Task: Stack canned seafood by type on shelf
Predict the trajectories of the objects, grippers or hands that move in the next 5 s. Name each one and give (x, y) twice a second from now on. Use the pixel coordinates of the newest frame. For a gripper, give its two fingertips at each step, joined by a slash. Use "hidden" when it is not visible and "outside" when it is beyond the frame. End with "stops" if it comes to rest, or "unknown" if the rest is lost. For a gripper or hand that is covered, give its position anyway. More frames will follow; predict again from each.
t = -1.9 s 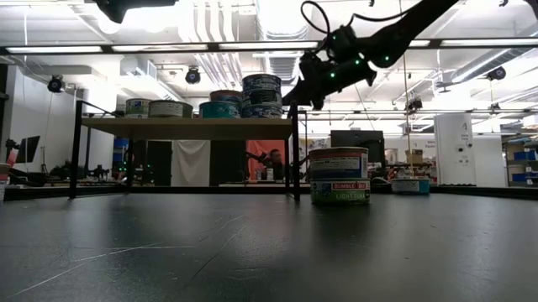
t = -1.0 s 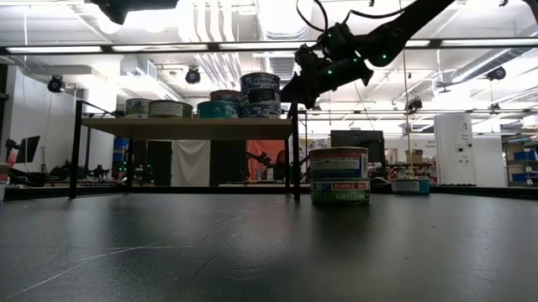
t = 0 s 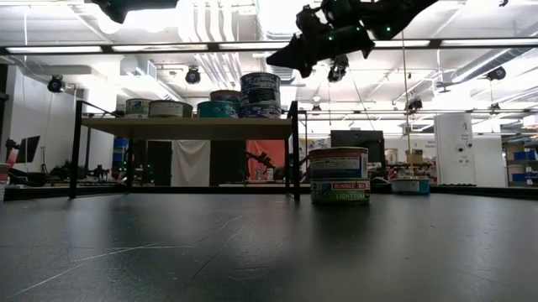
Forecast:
right gripper: (267, 63)/(266, 59) (267, 67)/(266, 63) (267, 70)/(266, 67) (267, 74)/(266, 71) (269, 73)/(267, 70) (269, 66)/(268, 62) (287, 42)/(284, 37) (330, 56)/(325, 51) (361, 96)/(357, 92) (361, 121)/(355, 116) (346, 133)/(340, 127)

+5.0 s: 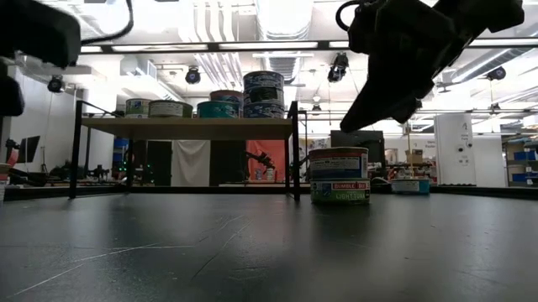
blue and pink salmon can: (2, 182) (3, 188) (17, 191) (40, 192) (53, 192) (53, 192) (55, 192) (65, 185) (78, 176) (92, 168) (92, 168)
left gripper: outside outside outside outside (109, 78)/(116, 74) (90, 103)/(96, 98) (87, 123)/(95, 115) (85, 135)/(94, 117) (77, 138)/(95, 117) (66, 137)/(97, 119) (62, 137)/(105, 121)
right gripper: (346, 133)/(340, 127) (338, 125)/(332, 118) (313, 118)/(307, 110) (272, 107)/(268, 98) (205, 100)/(201, 91) (135, 126)/(130, 117) (106, 155)/(101, 146) (110, 166)/(105, 159) (120, 183)/(114, 176) (127, 209)/(121, 202) (124, 207)/(118, 200)

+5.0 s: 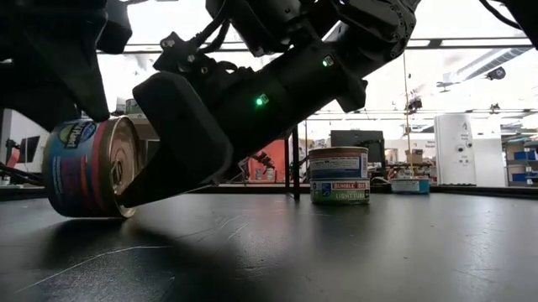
blue and pink salmon can: (92, 168) (97, 168) (106, 168) (114, 168) (126, 151) (157, 72) (178, 10) (182, 1) hidden hidden hidden
left gripper: (62, 137)/(105, 121) (77, 136)/(113, 114) (70, 154)/(111, 142) (76, 160)/(109, 156) (91, 143)/(112, 142) (124, 72)/(142, 59) (161, 20)/(177, 4) (188, 5)/(205, 6) (187, 2)/(203, 2) outside outside
right gripper: (124, 207)/(118, 200) (108, 190)/(101, 181) (105, 189)/(99, 180) (111, 192)/(105, 183) (139, 198)/(133, 190) (187, 176)/(181, 169) (240, 107)/(235, 100) outside outside outside outside

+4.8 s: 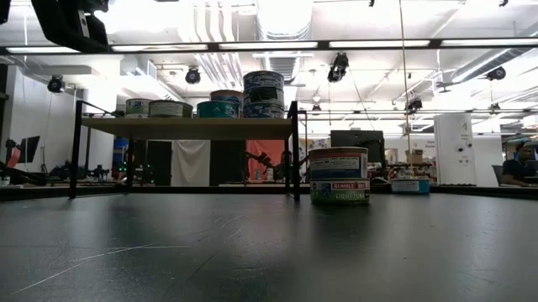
blue and pink salmon can: hidden hidden hidden hidden hidden (209, 5) (217, 26) (227, 52) (231, 58) (229, 32) (228, 40)
left gripper: outside outside outside outside outside (142, 28)/(137, 10) (138, 32)/(139, 19) (134, 38)/(142, 30) (137, 34)/(147, 23) (141, 31)/(147, 23) (142, 34)/(146, 28)
right gripper: outside outside outside outside outside (214, 12)/(210, 0) (221, 32)/(222, 17) (230, 56)/(236, 39) (235, 63)/(240, 44) (230, 32)/(238, 18) (228, 40)/(235, 26)

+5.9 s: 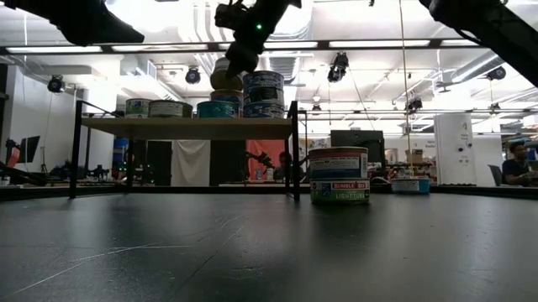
left gripper: (141, 42)/(144, 37) (141, 41)/(144, 36) (142, 41)/(144, 36) (142, 41)/(145, 36) (143, 40)/(145, 35) (145, 45)/(148, 40) (147, 52)/(150, 46) (146, 57)/(150, 47) (152, 46)/(154, 35) stops
right gripper: (227, 78)/(230, 61) (226, 78)/(230, 62) (226, 75)/(229, 55) (227, 72)/(228, 46) (227, 69)/(227, 38) (242, 59)/(240, 43) (258, 48)/(253, 44) (281, 42)/(276, 36) (323, 60)/(317, 55) (373, 118)/(370, 115) (402, 162)/(398, 161)

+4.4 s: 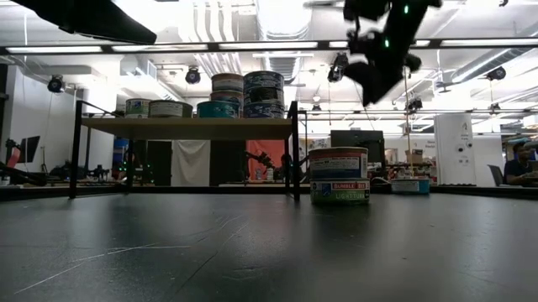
teal can with white label: (410, 186) (410, 186) (412, 187) (413, 187) (416, 188) (419, 189) (420, 189) (421, 190) (403, 192) (392, 193) (392, 193)
left gripper: (153, 44)/(156, 36) (153, 44)/(156, 36) (154, 44)/(157, 36) (155, 44)/(158, 36) (155, 44)/(158, 36) (155, 43)/(158, 35) (155, 43)/(159, 33) (155, 43)/(160, 31) (156, 48)/(160, 39) (154, 57)/(158, 51) (150, 66)/(154, 61)
right gripper: (366, 107)/(363, 104) (401, 159)/(398, 158) (405, 173)/(401, 172) (408, 181)/(404, 180) (411, 181)/(407, 180) (419, 180)/(414, 179) (430, 180)/(424, 179) (440, 180)/(434, 179) (426, 178)/(420, 177) (418, 177)/(412, 175) (418, 177)/(413, 175)

